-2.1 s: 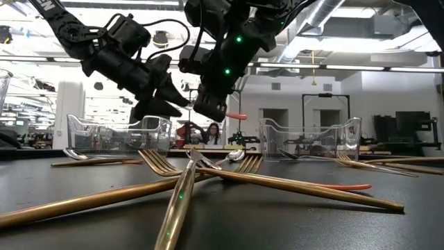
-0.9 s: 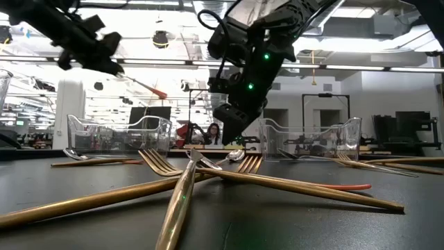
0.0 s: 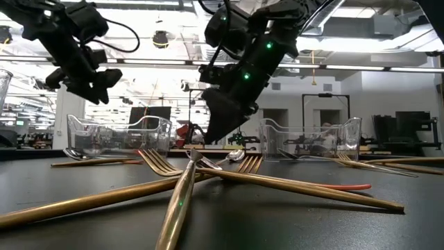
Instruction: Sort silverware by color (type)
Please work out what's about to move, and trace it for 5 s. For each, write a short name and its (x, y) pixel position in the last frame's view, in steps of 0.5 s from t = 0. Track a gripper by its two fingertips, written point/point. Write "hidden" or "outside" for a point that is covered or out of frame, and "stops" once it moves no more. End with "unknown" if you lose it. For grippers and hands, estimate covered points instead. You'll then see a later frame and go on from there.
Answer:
silver spoon with orange handle: (114, 151) (125, 153) stops
silver spoon with red handle: (228, 159) (228, 159) (228, 159) (228, 159) (228, 159) (228, 159) (228, 159) (228, 159) (228, 159) (230, 159) (239, 160)
left gripper: (108, 103)/(97, 104) (139, 72)/(129, 75) (180, 51)/(175, 59) (180, 52)/(175, 61) (180, 54)/(174, 63) (177, 59)/(171, 69) (172, 70)/(164, 80) (167, 80)/(158, 89) (163, 84)/(155, 92) stops
right gripper: (206, 144)/(212, 142) (230, 148)/(235, 149) (235, 114)/(242, 124) (219, 100)/(226, 111) (203, 87)/(210, 97) (196, 86)/(203, 96) (202, 106)/(211, 113) (208, 126)/(219, 130) (215, 146)/(228, 150) (223, 161)/(232, 162) (229, 164)/(234, 164)

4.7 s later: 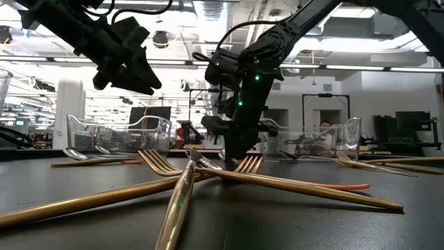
silver spoon with red handle: (232, 160) (244, 160) (269, 98) (298, 119) (303, 142) (305, 156) stops
left gripper: (161, 86)/(153, 94) (161, 86)/(153, 94) (163, 83)/(154, 90) (151, 86)/(142, 88) (137, 110)/(130, 110) (127, 127)/(120, 126) (123, 132)/(115, 131) (125, 127)/(116, 126) (148, 77)/(143, 84) (164, 58)/(161, 68) (168, 77)/(162, 87)
right gripper: (227, 163)/(232, 163) (230, 165)/(234, 164) (262, 100)/(265, 100) (296, 118)/(298, 118) (287, 122)/(290, 121) (279, 123)/(283, 122) (273, 121)/(277, 120) (265, 115)/(268, 115) (247, 87)/(247, 94) (255, 90)/(257, 98) (316, 108)/(322, 112)

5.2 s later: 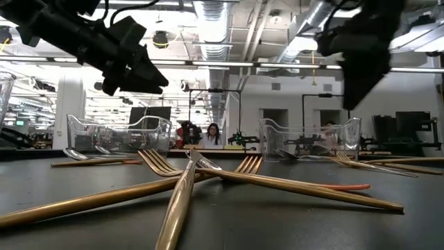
silver spoon with orange handle: hidden hidden hidden hidden hidden (322, 104) (316, 133) (316, 156) stops
gold knife: (378, 168) (378, 168) (378, 168) (378, 168) (378, 168) (378, 168) (378, 168) (378, 168) (378, 168) (379, 168) (391, 168)
left gripper: (169, 83)/(162, 92) (171, 70)/(165, 81) (170, 70)/(165, 80) (170, 70)/(165, 80) (172, 75)/(166, 84) (172, 82)/(165, 89) (168, 92)/(160, 99) (169, 102)/(161, 109) (179, 108)/(171, 115) (179, 103)/(171, 109) (181, 97)/(174, 104)
right gripper: (344, 108)/(350, 110) (420, 53)/(432, 56) outside outside outside (319, 104)/(322, 105) (314, 116)/(317, 117) (333, 123)/(338, 124) (374, 146)/(382, 144) (381, 161)/(387, 161) (384, 133)/(388, 133)

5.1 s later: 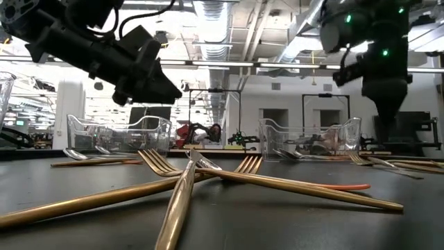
gold fork: (400, 162) (400, 162) (400, 162) (400, 162) (404, 163) (354, 128) (290, 84) (226, 40) (209, 36) (206, 37) (205, 34)
gold fork: (398, 165) (398, 165) (398, 165) (398, 165) (400, 165) (387, 165) (369, 164) (352, 164) stops
gold knife: (393, 168) (395, 167) (397, 167) (399, 167) (404, 168) (403, 171) (401, 176) (399, 180) stops
left gripper: (182, 95)/(174, 103) (187, 87)/(179, 96) (186, 87)/(178, 95) (187, 85)/(179, 93) (187, 85)/(180, 93) (192, 66)/(186, 73) (199, 41)/(194, 47) (205, 16)/(202, 21) (210, 4)/(208, 18) (212, 1)/(210, 14) (212, 0)/(210, 6)
right gripper: (384, 125)/(388, 125) (394, 141)/(402, 140) (403, 160)/(409, 160) (396, 157)/(403, 156) (400, 163)/(406, 162) (349, 127)/(354, 129) (285, 80)/(288, 85) (220, 34)/(222, 41) (203, 22)/(205, 29) (200, 20)/(202, 27) (199, 17)/(200, 24)

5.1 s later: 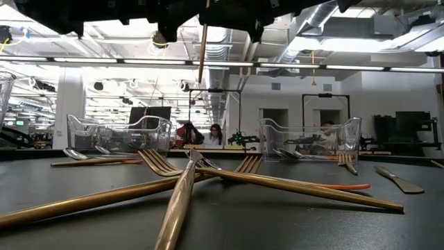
gold fork: (205, 33) (189, 43) (173, 52) (99, 39) (31, 22) hidden hidden hidden hidden hidden hidden
left gripper: (212, 0)/(210, 5) (200, 17)/(200, 23) (187, 34)/(189, 40) (126, 31)/(128, 40) (69, 21)/(70, 33) outside outside (65, 42)/(65, 57) (109, 48)/(106, 62) (152, 70)/(145, 81) (171, 96)/(162, 104)
right gripper: (198, 17)/(200, 24) (205, 30)/(207, 37) (211, 44)/(215, 51) (218, 58)/(222, 64) (222, 66)/(226, 73) (222, 68)/(227, 74) (228, 59)/(233, 65) (287, 67)/(292, 70) (364, 121)/(374, 121) outside outside

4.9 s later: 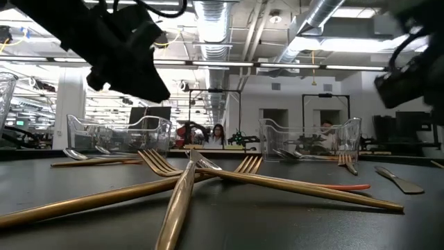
gold utensil with slender handle: (439, 165) (439, 165) (438, 165) (392, 119) (314, 72) (263, 46) (242, 28) (239, 26) hidden (10, 8) hidden
left gripper: (170, 94)/(161, 103) (176, 98)/(167, 105) (178, 99)/(169, 105) (196, 78)/(189, 88) (212, 54)/(205, 70) (226, 30)/(219, 49) (241, 9)/(236, 26) (235, 13)/(235, 25) (161, 25)/(163, 35) (17, 14)/(17, 29) outside
right gripper: outside outside outside (316, 52)/(321, 58) (286, 42)/(290, 49) (251, 17)/(255, 25) (236, 0)/(239, 4) (235, 0)/(239, 1) (236, 17)/(240, 20) (235, 61)/(239, 70) (232, 91)/(236, 99)

